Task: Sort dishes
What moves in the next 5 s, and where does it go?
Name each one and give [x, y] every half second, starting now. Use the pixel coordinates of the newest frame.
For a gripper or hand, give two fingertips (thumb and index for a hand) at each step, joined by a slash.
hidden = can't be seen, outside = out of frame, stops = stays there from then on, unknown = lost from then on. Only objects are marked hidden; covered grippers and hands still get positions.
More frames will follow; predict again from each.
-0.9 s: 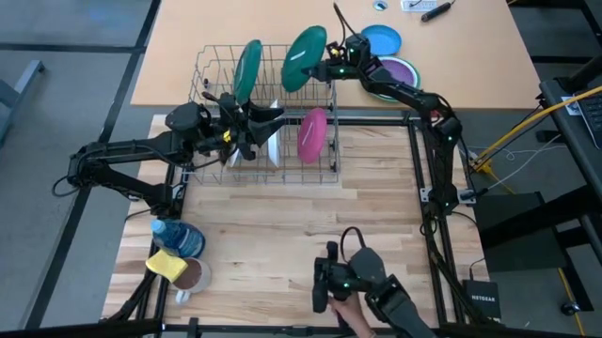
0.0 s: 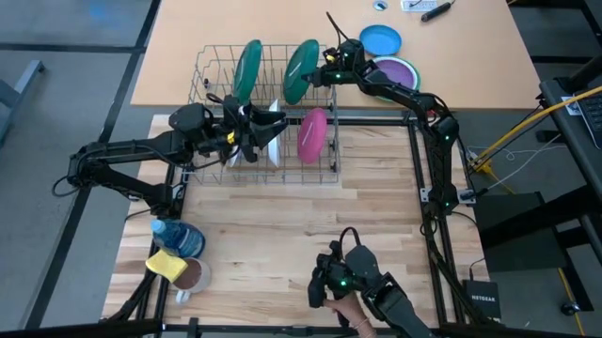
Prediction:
human hand: [324, 302]/[334, 293] [324, 293]/[334, 285] [352, 288]/[359, 278] [388, 287]/[396, 277] outside outside outside outside outside outside outside
robot's left gripper: [285, 115]/[286, 124] [285, 115]/[286, 124] [268, 107]/[269, 117] [225, 104]/[227, 115] [209, 121]/[212, 131] [226, 148]/[226, 157] [221, 161]/[219, 171] [225, 167]/[222, 177] [229, 171]/[227, 179] [230, 173]/[229, 181] [232, 174]/[231, 184]
robot's right gripper: [302, 75]/[304, 75] [304, 70]/[308, 70] [314, 65]/[316, 64] [334, 60]/[334, 61] [333, 65]/[332, 64] [331, 118]/[333, 113] [328, 152]/[332, 145] [341, 151]/[344, 146] [386, 140]/[390, 134] [371, 183]/[371, 179] [384, 181]/[385, 177]

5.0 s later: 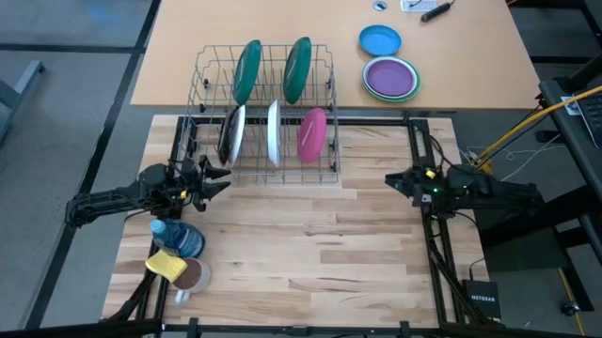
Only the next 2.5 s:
robot's right gripper: [384, 181]/[385, 177] [379, 191]/[380, 186] stops

